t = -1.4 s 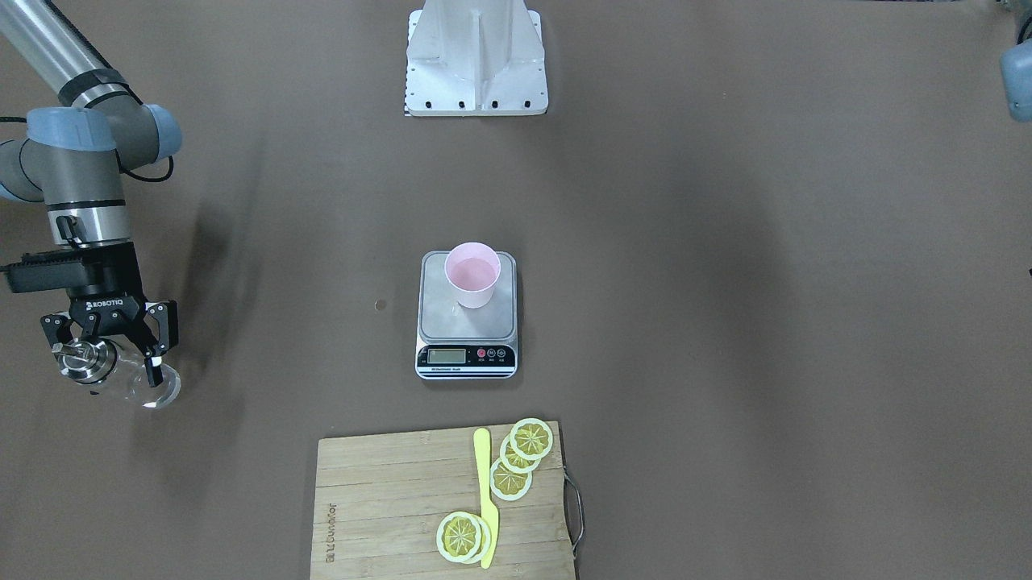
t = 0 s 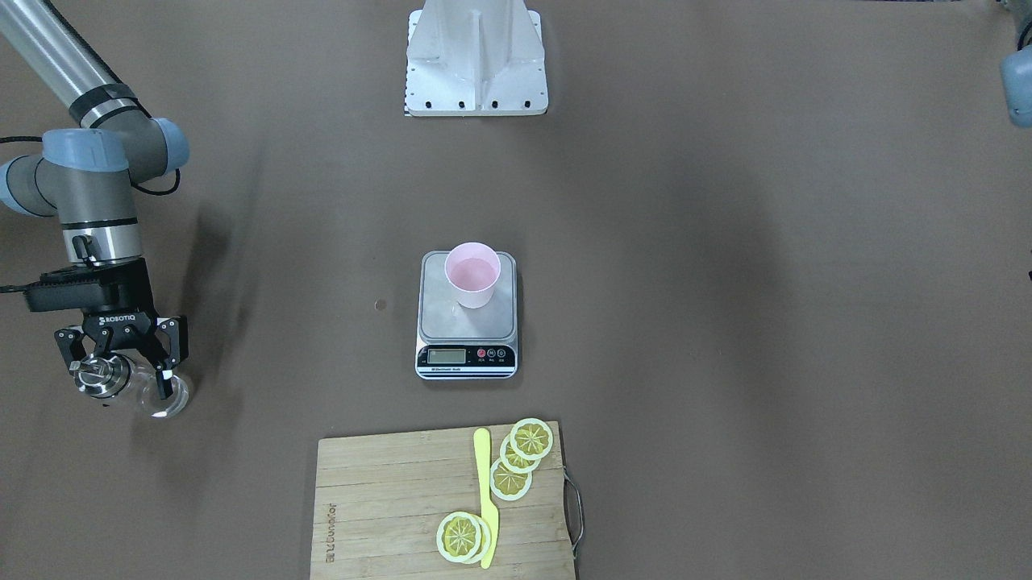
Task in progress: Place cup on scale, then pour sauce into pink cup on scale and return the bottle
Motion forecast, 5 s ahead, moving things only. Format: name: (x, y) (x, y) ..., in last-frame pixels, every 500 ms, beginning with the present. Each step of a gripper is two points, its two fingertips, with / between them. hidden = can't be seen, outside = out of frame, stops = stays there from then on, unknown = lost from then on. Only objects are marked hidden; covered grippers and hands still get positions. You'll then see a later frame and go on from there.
robot's right gripper: (163, 398)/(112, 403) (165, 399)/(115, 405) (167, 399)/(116, 404) (169, 397)/(114, 404) (178, 390)/(107, 398) (171, 371)/(100, 380) (155, 323)/(84, 333) (124, 235)/(47, 246) (12, 231)/outside outside outside

